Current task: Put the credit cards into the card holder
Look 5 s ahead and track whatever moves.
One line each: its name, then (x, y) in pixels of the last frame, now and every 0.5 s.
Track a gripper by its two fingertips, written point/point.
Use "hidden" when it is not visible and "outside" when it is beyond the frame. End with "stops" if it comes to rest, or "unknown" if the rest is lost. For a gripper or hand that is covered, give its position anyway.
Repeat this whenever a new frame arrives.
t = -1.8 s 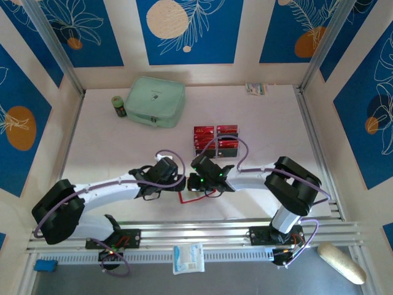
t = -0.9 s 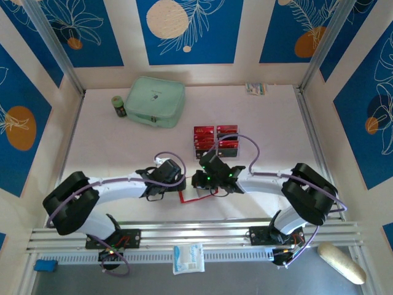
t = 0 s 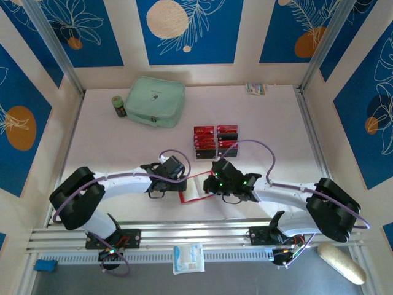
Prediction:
robot's left gripper: (159, 183)/(180, 184) (160, 182)/(181, 184) (161, 182)/(182, 183) (167, 181)/(187, 178) (167, 187)/(187, 182) (166, 187)/(186, 185) (165, 186)/(186, 187) (165, 184)/(185, 188) (165, 184)/(185, 188) (164, 182)/(184, 185) (161, 178)/(181, 182)
robot's right gripper: (206, 185)/(206, 186) (198, 185)/(199, 185) (196, 186)/(196, 186) (194, 186)/(195, 186) (194, 186)/(195, 186) (205, 187)/(205, 187) (209, 187)/(209, 187) (215, 147)/(223, 148) (206, 146)/(213, 144) (201, 151)/(207, 147) (202, 152)/(205, 148)

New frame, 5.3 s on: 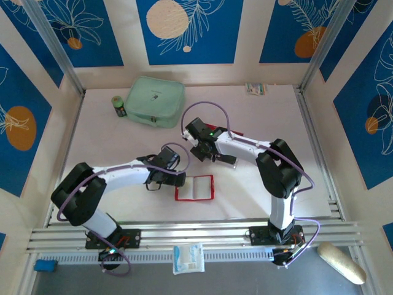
black credit card: (198, 154) (198, 157) (197, 161) (195, 170) (192, 179) (191, 180) (190, 181) (192, 180) stops
robot's left gripper: (159, 175)/(179, 179) (155, 173)/(176, 176) (157, 169)/(177, 172) (156, 170)/(177, 173) (156, 170)/(177, 173) (158, 170)/(178, 172) (157, 183)/(178, 186) (155, 185)/(176, 188) stops
robot's right gripper: (202, 148)/(202, 148) (202, 146)/(202, 146) (196, 144)/(197, 144) (202, 172)/(202, 172) (195, 174)/(195, 174) (194, 176)/(195, 176) (194, 176)/(194, 176) (202, 175)/(203, 175) stops

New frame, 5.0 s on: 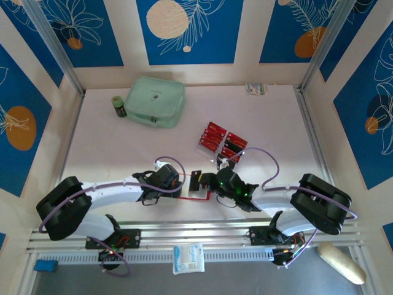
black credit card: (195, 181) (194, 181) (193, 183) (193, 186) (195, 187) (195, 187) (194, 187) (193, 186) (191, 186) (188, 186) (187, 186)
robot's right gripper: (201, 177)/(202, 177) (201, 177)/(201, 177) (199, 178)/(200, 178) (201, 183)/(201, 183) (204, 185)/(204, 185) (204, 185)/(204, 185) (202, 184)/(202, 184) (201, 181)/(201, 182) (200, 182)/(200, 182) (192, 181)/(196, 183) (192, 180)/(192, 180)

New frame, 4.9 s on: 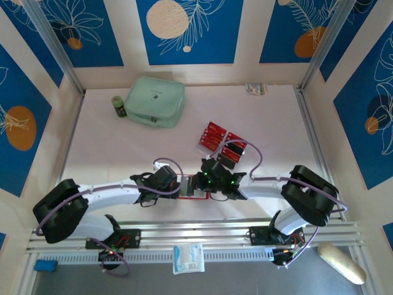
robot's left gripper: (154, 186)/(175, 188) (152, 187)/(174, 189) (150, 187)/(171, 189) (148, 189)/(169, 191) (148, 189)/(169, 191) (148, 189)/(169, 191) (148, 183)/(170, 184) (158, 167)/(180, 163) (161, 166)/(184, 164) (165, 174)/(187, 174) (166, 178)/(187, 179)
robot's right gripper: (193, 181)/(194, 181) (192, 184)/(192, 184) (186, 184)/(187, 184) (190, 179)/(191, 179) (193, 184)/(193, 184) (188, 184)/(188, 184) (188, 183)/(189, 183) (192, 178)/(193, 178) (200, 173)/(201, 173) (202, 176)/(202, 176) (202, 179)/(202, 179)

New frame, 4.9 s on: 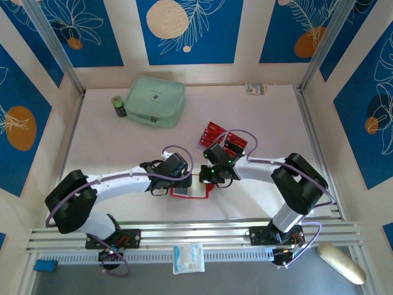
robot's left gripper: (165, 178)/(186, 179) (169, 179)/(190, 180) (170, 181)/(191, 183) (172, 182)/(189, 184) (171, 182)/(188, 184) (171, 182)/(187, 184) (171, 182)/(188, 184) (165, 179)/(184, 180) (154, 181)/(173, 181) (154, 185)/(174, 185) (154, 188)/(175, 189)
robot's right gripper: (202, 179)/(203, 179) (198, 179)/(199, 179) (197, 179)/(197, 179) (198, 178)/(200, 179) (197, 176)/(203, 178) (195, 177)/(201, 179) (194, 177)/(198, 179) (185, 174)/(193, 176) (175, 177)/(184, 179) (175, 177)/(183, 179) (177, 171)/(185, 173)

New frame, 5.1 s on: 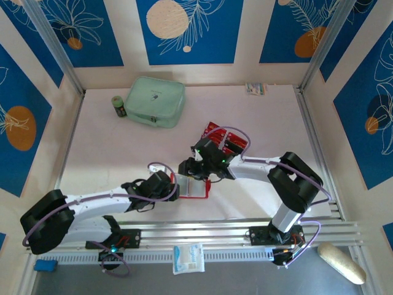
red card holder wallet: (190, 186) (190, 186) (189, 186) (189, 185) (203, 184) stops
black credit card: (181, 185) (181, 185) (181, 185) (181, 185) (194, 184) stops
robot's left gripper: (154, 188)/(174, 188) (153, 187)/(173, 187) (152, 187)/(173, 187) (152, 187)/(173, 188) (152, 187)/(173, 188) (152, 186)/(173, 186) (160, 178)/(181, 178) (174, 180)/(195, 182) (176, 182)/(197, 184) stops
robot's right gripper: (179, 172)/(186, 174) (185, 182)/(185, 182) (183, 182)/(183, 182) (185, 179)/(186, 179) (205, 159)/(211, 159) (204, 180)/(206, 180) (208, 176)/(210, 176) (213, 175)/(214, 175) (209, 177)/(211, 178) stops

